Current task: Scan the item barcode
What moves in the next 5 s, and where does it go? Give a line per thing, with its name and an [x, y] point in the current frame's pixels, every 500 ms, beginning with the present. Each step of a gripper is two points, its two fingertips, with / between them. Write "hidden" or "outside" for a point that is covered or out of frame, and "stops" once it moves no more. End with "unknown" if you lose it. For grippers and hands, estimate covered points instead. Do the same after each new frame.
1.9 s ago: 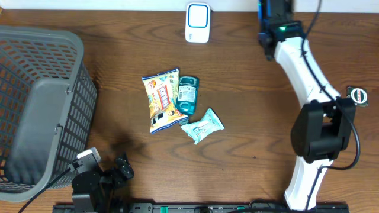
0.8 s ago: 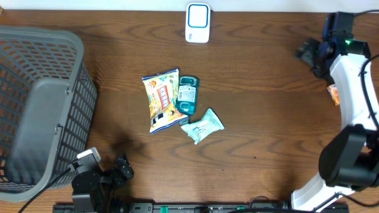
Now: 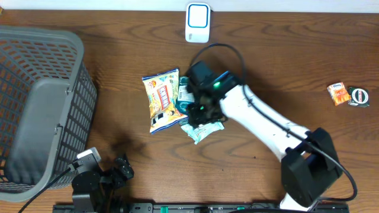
mint green wipes pack: [203, 126] [203, 126] [220, 124] [228, 123] [236, 122] [244, 121] [223, 118] [190, 122] [183, 119] [176, 115] [200, 81]
right gripper: [193, 125]/[218, 118] [179, 143]/[204, 131] [200, 144]/[221, 131] [213, 133]/[231, 124] [225, 122]/[240, 116] [232, 123]/[246, 117] [218, 120]/[230, 114] [191, 128]/[189, 119] [184, 126]/[184, 118] [177, 124]/[179, 117] [200, 90]/[204, 82]

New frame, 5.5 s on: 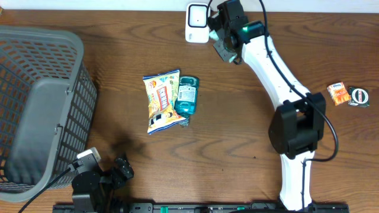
mint green wipes pack: [224, 46] hidden hidden [275, 44] [311, 55] [335, 63] stops
teal mouthwash bottle: [187, 99] [187, 99] [187, 99] [187, 99] [187, 99] [187, 99] [187, 99] [186, 99] [192, 100] [224, 99] [225, 100]
right gripper: [224, 57]/[229, 47] [210, 37]/[216, 31] [202, 36]/[208, 30] [247, 45]/[257, 41] [300, 58]/[314, 56] [277, 66]/[299, 67] [200, 69]/[232, 73] [179, 92]/[203, 96] [185, 96]/[202, 95] [216, 95]/[232, 91] [217, 95]/[232, 91]

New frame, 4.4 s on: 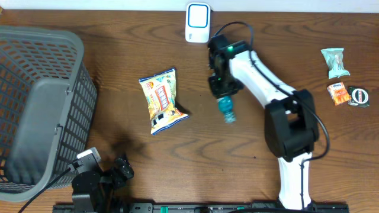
teal mouthwash bottle: [224, 99] [225, 100] [226, 101] [227, 102] [222, 107] [215, 111] [213, 129] [214, 157] [213, 170] [205, 120] [204, 64]
right gripper: [216, 95]/[232, 91] [217, 95]/[232, 91] [217, 96]/[233, 92] [218, 96]/[233, 92] [214, 101]/[229, 96] [211, 110]/[216, 104] [210, 127]/[214, 120] [212, 155]/[217, 148] [212, 171]/[216, 164] [204, 124]/[210, 115] [203, 70]/[209, 60]

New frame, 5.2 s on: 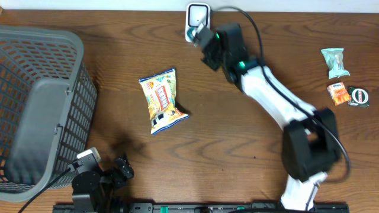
small orange packet: [338, 93] [338, 93] [338, 93] [338, 93] [343, 98] stops
teal mouthwash bottle: [204, 43] [208, 25] [212, 26] hidden [325, 78] stops
yellow snack bag: [162, 101] [162, 101] [162, 101] [162, 101] [162, 101] [162, 101] [162, 101] [162, 101] [168, 103] [174, 104] [180, 101]
right gripper: [203, 50]/[210, 39] [200, 31]/[207, 20] [203, 31]/[210, 21] [264, 59]/[278, 57] [313, 72]/[332, 70] [243, 83]/[263, 78] [173, 94]/[194, 87] [152, 110]/[176, 98] [156, 121]/[178, 106] [161, 116]/[180, 103] [161, 115]/[184, 102]

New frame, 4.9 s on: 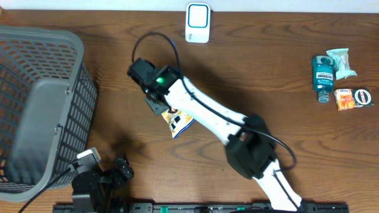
yellow snack bag: [174, 104] [190, 97] [190, 96] [193, 95] [181, 119] [175, 127] [192, 152] [204, 166] [202, 118] [207, 45] [212, 23]
right gripper: [158, 114]/[179, 101] [167, 117]/[191, 103] [171, 113]/[192, 100] [181, 110]/[195, 99] [178, 125]/[182, 117] [174, 133]/[177, 126] [191, 158]/[195, 151] [202, 174]/[206, 166] [202, 124]/[207, 117] [207, 55]/[212, 50] [209, 32]/[214, 28]

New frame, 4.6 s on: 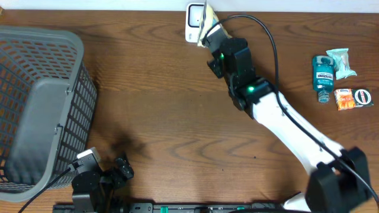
small orange packet: [345, 99] [345, 99] [345, 99] [345, 99] [345, 99] [345, 99] [345, 99] [345, 99] [365, 114] [367, 118] [368, 118]
dark green box with round white label: [362, 98] [362, 98] [362, 98] [362, 98] [362, 98] [362, 98] [362, 98] [362, 98] [375, 100] hidden [375, 100]
mint green wipes pack: [341, 63] [341, 63] [341, 63] [341, 63] [341, 63] [341, 63] [341, 63] [341, 63] [352, 66] hidden [359, 63]
teal mouthwash bottle: [323, 77] [323, 77] [323, 77] [323, 77] [323, 77] [323, 77] [323, 77] [323, 77] hidden [351, 95] [351, 96]
yellow snack bag: [210, 26] [212, 22] [215, 18] [217, 12] [218, 10] [219, 8] [226, 10] [298, 57] [320, 77] [328, 82] [328, 82]
right gripper: [208, 37]/[214, 33] [209, 30]/[214, 27] [209, 24]/[215, 20] [210, 16]/[216, 13] [211, 14]/[217, 10] [212, 12]/[218, 8] [218, 13]/[223, 8] [280, 63]/[289, 58] [306, 73]/[319, 70] [323, 63]/[348, 67] [355, 103]/[368, 87]

